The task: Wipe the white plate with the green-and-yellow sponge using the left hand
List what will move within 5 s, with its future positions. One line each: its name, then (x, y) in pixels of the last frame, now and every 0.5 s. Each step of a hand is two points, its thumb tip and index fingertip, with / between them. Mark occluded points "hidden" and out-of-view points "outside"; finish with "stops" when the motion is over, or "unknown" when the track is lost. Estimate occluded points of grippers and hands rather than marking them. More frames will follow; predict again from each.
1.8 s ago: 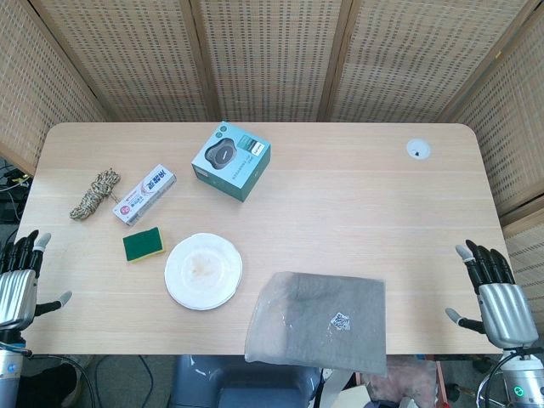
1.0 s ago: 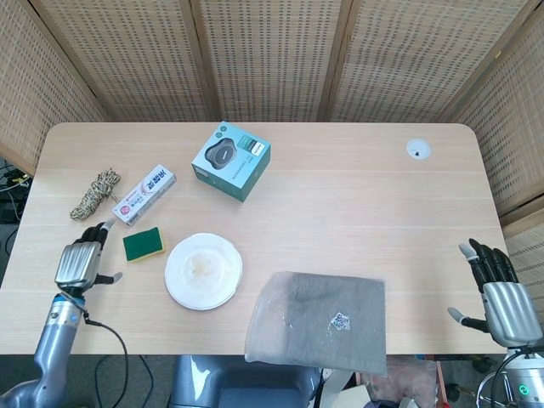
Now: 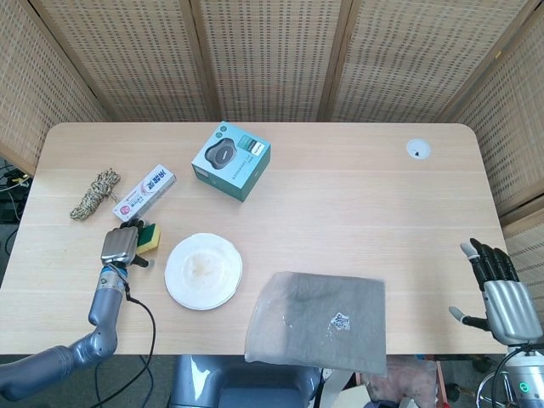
green-and-yellow sponge: (141, 241) (145, 244) (145, 243) (150, 240) (180, 250) (207, 262) (211, 265) (202, 252) (198, 254) (192, 252) (188, 250)
left robot hand: (152, 263)/(146, 224) (152, 259)/(149, 221) (150, 260)/(147, 225) (152, 256)/(154, 223) (177, 264)/(188, 233) (205, 277)/(216, 246) (210, 281)/(216, 249) (203, 268)/(206, 236) (199, 271)/(201, 239) (194, 269)/(195, 236) (190, 267)/(190, 235)

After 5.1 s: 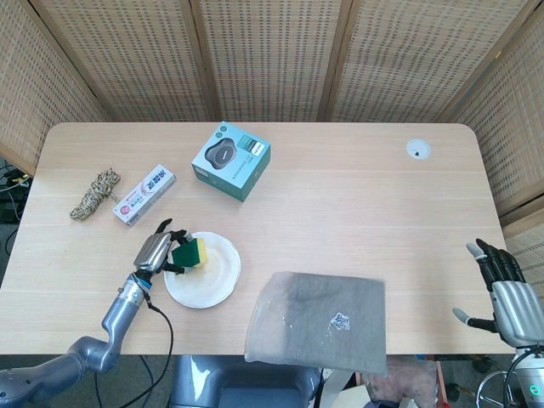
green-and-yellow sponge: (189, 253) (192, 255) (195, 250) (196, 252) (197, 256) (199, 255) (205, 256) (204, 258) (213, 255) stops
left robot hand: (191, 270)/(191, 238) (193, 271)/(194, 239) (197, 266)/(199, 234) (197, 268)/(200, 236) (197, 272)/(202, 241) (200, 270)/(203, 239) (206, 271)/(210, 241) (206, 274)/(208, 242) (214, 269)/(218, 239) stops

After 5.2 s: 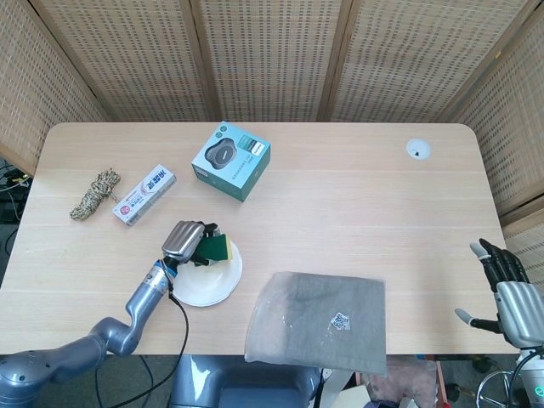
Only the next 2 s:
green-and-yellow sponge: (212, 248) (168, 241) (135, 251) (133, 247) (133, 247)
left robot hand: (213, 262)/(218, 232) (167, 256)/(176, 225) (133, 267)/(136, 227) (106, 265)/(96, 208) (76, 260)/(50, 200)

